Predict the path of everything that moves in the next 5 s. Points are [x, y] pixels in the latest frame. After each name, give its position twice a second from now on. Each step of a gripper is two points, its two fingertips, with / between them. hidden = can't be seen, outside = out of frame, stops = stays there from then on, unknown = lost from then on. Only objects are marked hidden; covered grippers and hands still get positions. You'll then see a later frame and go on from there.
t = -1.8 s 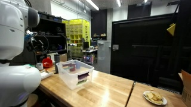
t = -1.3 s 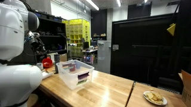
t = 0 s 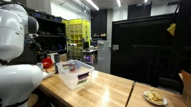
gripper: [42, 52]/[37, 54] [43, 51]/[39, 52] [44, 49]/[40, 50] [44, 48]/[39, 50] [44, 48]/[39, 50] [45, 49]/[41, 51] [48, 50]/[45, 51] [50, 50]/[48, 51] [52, 49]/[51, 50] [53, 50]/[52, 51] [53, 52]/[52, 52]

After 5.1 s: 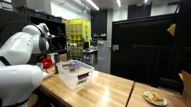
gripper: [53, 52]/[52, 52] [54, 52]/[53, 52] [57, 52]/[55, 52] [56, 51]/[54, 51] [56, 53]/[55, 53] [57, 54]/[55, 54] [57, 55]/[56, 55] [58, 57]/[56, 57] [58, 58]/[57, 57] [57, 58]/[56, 57] [56, 57]/[55, 57]

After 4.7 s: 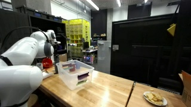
gripper: [57, 58]/[56, 57] [55, 56]/[54, 56] [54, 52]/[52, 52] [54, 52]/[52, 51] [55, 53]/[54, 52] [56, 55]/[55, 54] [52, 54]/[51, 54] [45, 52]/[43, 53] [49, 52]/[48, 53] [51, 54]/[52, 55] [52, 58]/[53, 59]

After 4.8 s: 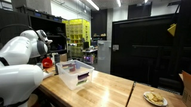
dark grey water bottle: [58, 64] [58, 64] [58, 64] [58, 64] [59, 64] [58, 62] [58, 57] [57, 53] [58, 49] [62, 46] [65, 45]
gripper: [51, 56]/[52, 57] [53, 59]/[54, 60] [57, 60]/[57, 60] [59, 58]/[58, 58] [59, 59]/[59, 59] [58, 58]/[58, 59] [55, 53]/[54, 54] [55, 49]/[54, 49] [57, 45]/[57, 45] [59, 42]/[60, 42] [64, 41]/[65, 41]

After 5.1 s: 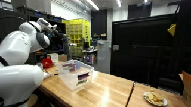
dark grey water bottle: [66, 45] [69, 46] [70, 47] [71, 48] [70, 47] [71, 46] [72, 46] [74, 47] [75, 50] [72, 56] [69, 63]
gripper: [65, 41]/[65, 41] [68, 41]/[69, 41] [70, 42]/[71, 43] [70, 44]/[71, 44] [69, 42]/[70, 42] [69, 42]/[71, 42] [71, 41]/[73, 42] [73, 42]/[75, 42] [74, 44]/[76, 45] [73, 48]/[75, 49] [72, 50]/[74, 51]

